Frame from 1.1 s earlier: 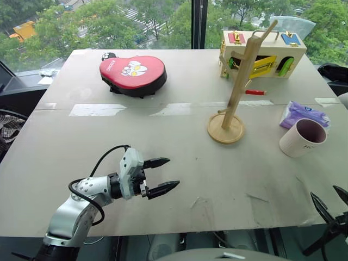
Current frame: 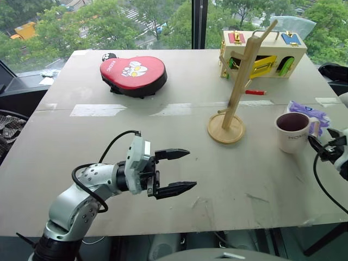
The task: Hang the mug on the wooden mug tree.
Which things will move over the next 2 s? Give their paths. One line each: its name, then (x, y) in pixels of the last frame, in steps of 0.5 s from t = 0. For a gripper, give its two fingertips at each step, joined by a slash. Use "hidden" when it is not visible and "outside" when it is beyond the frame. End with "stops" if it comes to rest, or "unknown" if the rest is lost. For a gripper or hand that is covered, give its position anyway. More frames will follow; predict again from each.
pale pink mug: (295, 132) (291, 128) (289, 124) (277, 116) (264, 104)
left gripper: (190, 152)/(197, 183) (187, 149)/(195, 179) (183, 147)/(191, 176) (174, 147)/(183, 177) (166, 150)/(176, 181)
right gripper: (308, 136)/(327, 128) (305, 131)/(317, 124) (304, 128)/(310, 121) (294, 115)/(297, 108) (282, 98)/(284, 91)

